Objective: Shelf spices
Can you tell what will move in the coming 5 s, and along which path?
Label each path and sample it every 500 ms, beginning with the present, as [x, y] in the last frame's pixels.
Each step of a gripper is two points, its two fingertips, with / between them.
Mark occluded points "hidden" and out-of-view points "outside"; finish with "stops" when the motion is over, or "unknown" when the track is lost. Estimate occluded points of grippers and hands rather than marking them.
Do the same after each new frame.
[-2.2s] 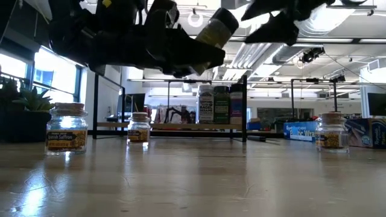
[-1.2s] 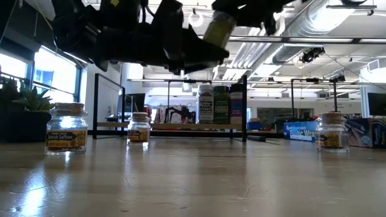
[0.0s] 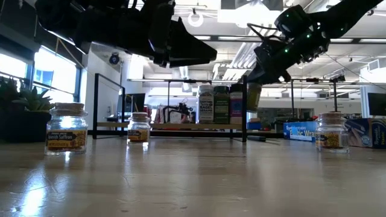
green-labeled spice bottle with black cap: [254, 93] [261, 108] [271, 116] [269, 117] [279, 125] [299, 134] [293, 134] [282, 133] [284, 133] [289, 134] [280, 127]
robot's right gripper: [246, 82]/[252, 85] [247, 91]/[253, 94] [264, 112]/[271, 112] [257, 104]/[264, 104] [259, 105]/[266, 106] [291, 104]/[294, 104] [320, 140]/[315, 136] [306, 125]/[309, 123] [270, 122]/[287, 125] [276, 133]/[290, 136] [276, 132]/[284, 135]

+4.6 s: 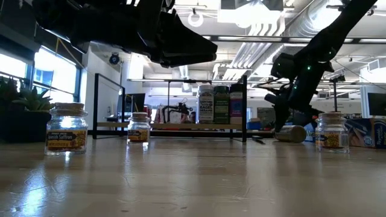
green-labeled spice bottle with black cap: [290, 134] [278, 125] [271, 109] [265, 91] [259, 74] [306, 99] [363, 146] hidden hidden hidden hidden
robot's left gripper: [213, 58]/[216, 50] [212, 58]/[216, 50] [212, 58]/[216, 50] [214, 55]/[219, 47] [189, 33]/[195, 25] [189, 24]/[194, 11] [216, 26]/[216, 8] [191, 54]/[190, 46] [178, 68]/[173, 59] [167, 63]/[159, 52] [165, 64]/[158, 54]
robot's right gripper: [277, 133]/[289, 137] [270, 127]/[279, 130] [254, 99]/[260, 102] [253, 93]/[257, 95] [253, 66]/[256, 69] outside outside outside outside outside outside

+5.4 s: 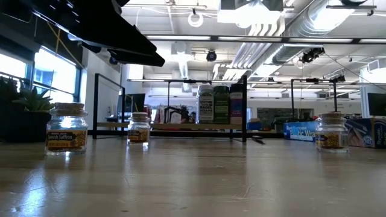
green-labeled spice bottle with black cap: hidden hidden hidden [372, 145] [358, 146] [356, 147] [337, 146] [306, 145] [237, 97] [226, 126] [229, 136]
robot's left gripper: [163, 62]/[154, 51] [163, 63]/[154, 52] [158, 50]/[140, 33] [159, 52]/[142, 32] [216, 95]/[198, 85] [308, 93]/[292, 102] [326, 145]/[308, 172] [291, 168]/[273, 180] [209, 89]/[196, 87] [213, 109]/[199, 113] [210, 94]/[195, 88]
robot's right gripper: outside outside outside outside outside outside outside outside outside outside [372, 77]/[369, 74]

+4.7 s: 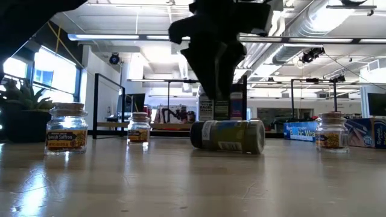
green-labeled spice bottle with black cap: [227, 136] [230, 136] [228, 136] [232, 135] [236, 135] [230, 126] [221, 115] [219, 114] [225, 127] [225, 135] [224, 136]
robot's left gripper: [224, 99]/[210, 101] [197, 92]/[181, 83] [117, 81]/[110, 72] [96, 88]/[87, 80] [101, 84]/[91, 76] [101, 81]/[91, 71] [120, 56]/[113, 40] [122, 65]/[117, 49] stops
robot's right gripper: outside [313, 92]/[313, 83] [194, 94]/[206, 95] [194, 121]/[209, 122] [211, 147]/[217, 141] [201, 88]/[209, 86] [205, 73]/[213, 81] [198, 95]/[206, 100] [200, 103]/[208, 107] [202, 110]/[210, 112] [198, 86]/[202, 92]

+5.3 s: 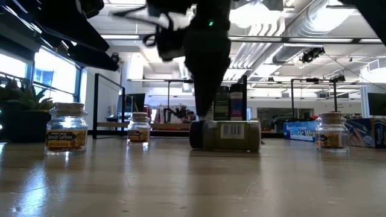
green-labeled spice bottle with black cap: [225, 136] [222, 136] [218, 115] [216, 100] [217, 113] [224, 118] [230, 118] [231, 118] [240, 107] [258, 93] [269, 92]
robot's left gripper: [117, 67]/[108, 49] [113, 72]/[102, 55] [110, 70]/[97, 53] [118, 60]/[109, 43] [119, 58]/[110, 41] [119, 59]/[110, 41] [119, 59]/[110, 41] [118, 59]/[109, 40] [118, 59]/[108, 40] [120, 57]/[111, 39] [148, 40]/[146, 25]
robot's right gripper: [201, 113]/[202, 113] [206, 153]/[207, 147] [189, 122]/[193, 118] [200, 82]/[206, 90] [199, 100]/[206, 102] [200, 108]/[209, 111] [206, 79]/[213, 86] [218, 88]/[222, 93] [218, 94]/[222, 97] [256, 67]/[261, 72] [254, 80]/[260, 81]

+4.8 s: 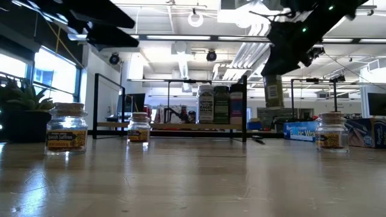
green-labeled spice bottle with black cap: [273, 87] [264, 99] [262, 87] [235, 43] [233, 56] [268, 75] [277, 111] [276, 117] [275, 122] stops
robot's left gripper: [138, 43]/[134, 25] [154, 41]/[154, 28] [157, 45]/[157, 32] [158, 45]/[158, 33] [158, 45]/[158, 33] [159, 43]/[158, 31] [160, 41]/[160, 28] stops
robot's right gripper: [262, 75]/[269, 78] [254, 88]/[259, 89] [258, 78]/[263, 78] [224, 36]/[229, 40] [224, 33]/[228, 36] [255, 63]/[261, 66] [266, 101]/[270, 102] [266, 109]/[271, 111] [266, 105]/[270, 105] [278, 120]/[282, 120] [275, 132]/[278, 130]

